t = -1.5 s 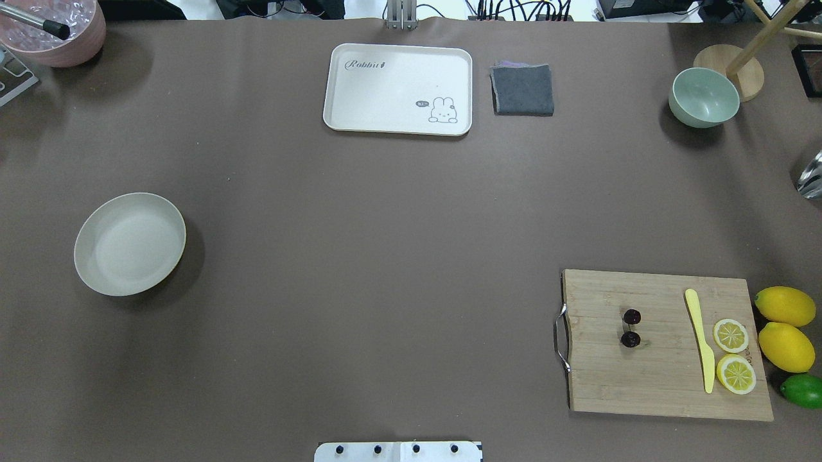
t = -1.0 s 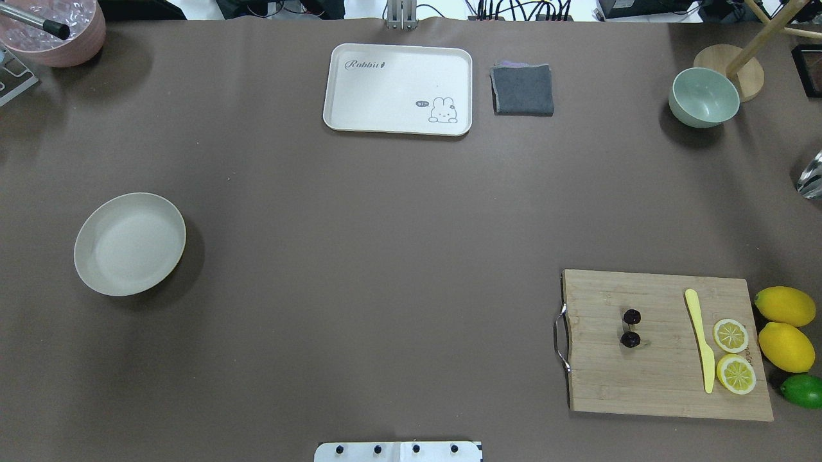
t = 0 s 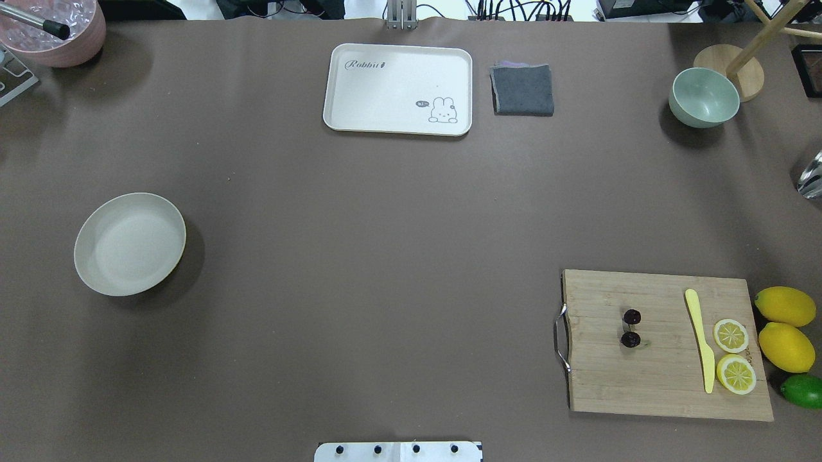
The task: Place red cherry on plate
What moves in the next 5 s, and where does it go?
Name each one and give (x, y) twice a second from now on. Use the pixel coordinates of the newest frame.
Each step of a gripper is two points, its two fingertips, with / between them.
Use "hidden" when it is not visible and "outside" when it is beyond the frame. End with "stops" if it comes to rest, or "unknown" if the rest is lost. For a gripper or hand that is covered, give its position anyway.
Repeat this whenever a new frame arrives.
round cream plate: (130, 244) (130, 244) (130, 244) (130, 244) (130, 244) (130, 244) (130, 244) (130, 244) (134, 245) (139, 242) (155, 236)
robot's left gripper: outside outside outside outside/(25, 217) (43, 216)/(77, 215) (60, 219)/(93, 219) (61, 222)/(91, 223) (74, 225)/(99, 226) (93, 230)/(104, 231) (96, 234)/(98, 234) (105, 230)/(107, 230)

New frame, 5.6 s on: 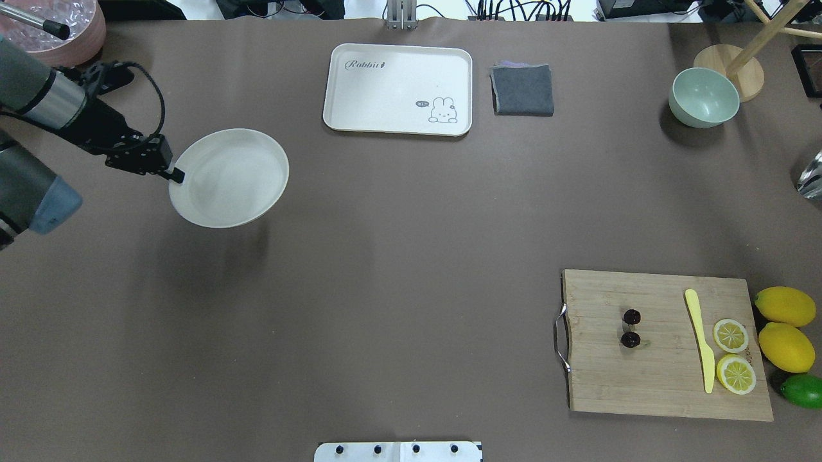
round cream plate: (229, 178) (304, 170) (364, 181) (389, 221) (394, 235) stops
robot's left gripper: (180, 181)/(182, 180) (258, 164)/(260, 163) (314, 184)/(316, 183) (339, 225)/(341, 224) (339, 237)/(346, 236) (321, 234)/(355, 229) (246, 187)/(286, 180) (156, 161)/(193, 155) (113, 164)/(148, 159) (88, 168)/(123, 164) (78, 172)/(113, 169)
robot's right gripper: (820, 112)/outside (800, 114)/outside (792, 114)/outside (792, 118)/outside (794, 123)/outside (793, 124)/outside (770, 114)/(821, 113) (723, 134)/(776, 135) (719, 182)/(772, 183) (681, 229)/(739, 226) (652, 272)/(706, 269)

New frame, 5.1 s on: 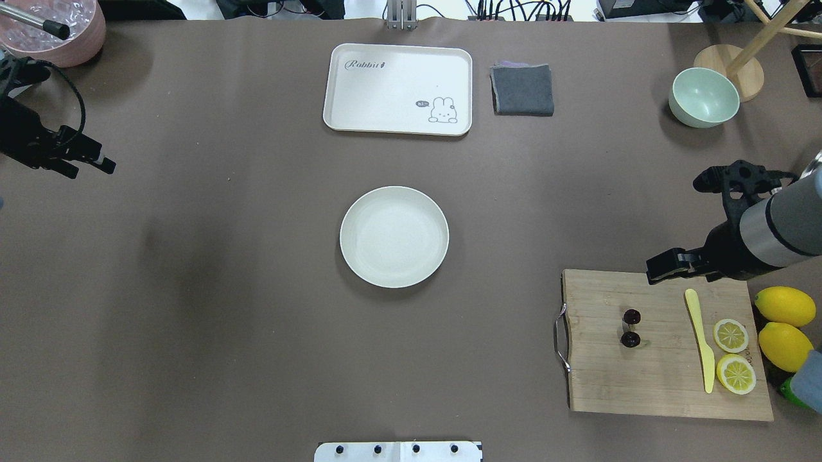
pair of dark red cherries: (631, 329) (631, 329) (631, 329) (630, 328) (630, 324) (629, 320) (615, 305) (564, 256) (512, 207) (437, 221) (402, 240)
robot's left gripper: (77, 173)/(112, 169) (73, 175)/(108, 171) (55, 177)/(91, 172) (51, 177)/(87, 172) (50, 177)/(86, 173) (51, 175)/(87, 171) (52, 174)/(88, 170) (49, 176)/(85, 172) (29, 183)/(66, 178) (6, 200)/(43, 194) outside/(34, 205)
robot's right gripper: (648, 277)/(702, 274) (631, 302)/(681, 300) (615, 313)/(663, 311) (610, 316)/(649, 314) (615, 316)/(643, 315) (622, 314)/(633, 313) (624, 295)/(634, 296) (601, 223)/(613, 224) (517, 180)/(530, 180) (430, 206)/(442, 205) (393, 231)/(403, 230)

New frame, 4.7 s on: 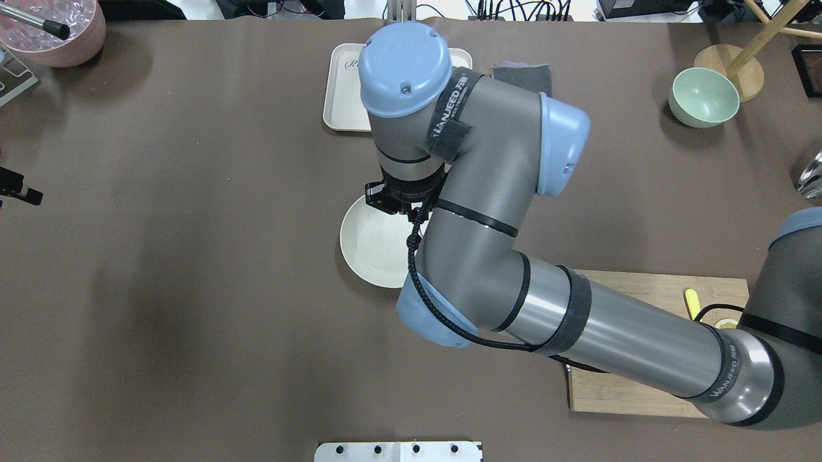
pair of dark red cherries: (414, 231) (397, 244) (397, 248) (411, 250) stops
robot's left gripper: (1, 206)/(39, 199) outside/(31, 208) outside/(30, 209) outside/(32, 207) outside/(35, 206) outside/(36, 206) outside/(30, 209) outside/(5, 212) outside outside outside
robot's right gripper: (413, 216)/(424, 215) (391, 234)/(401, 233) (398, 238)/(408, 237) (402, 242)/(417, 241) (377, 237)/(422, 233) (373, 210)/(428, 209) (447, 184)/(506, 181) (602, 131)/(664, 127) (722, 86)/(786, 77) (758, 113)/(811, 102) (800, 128)/outside

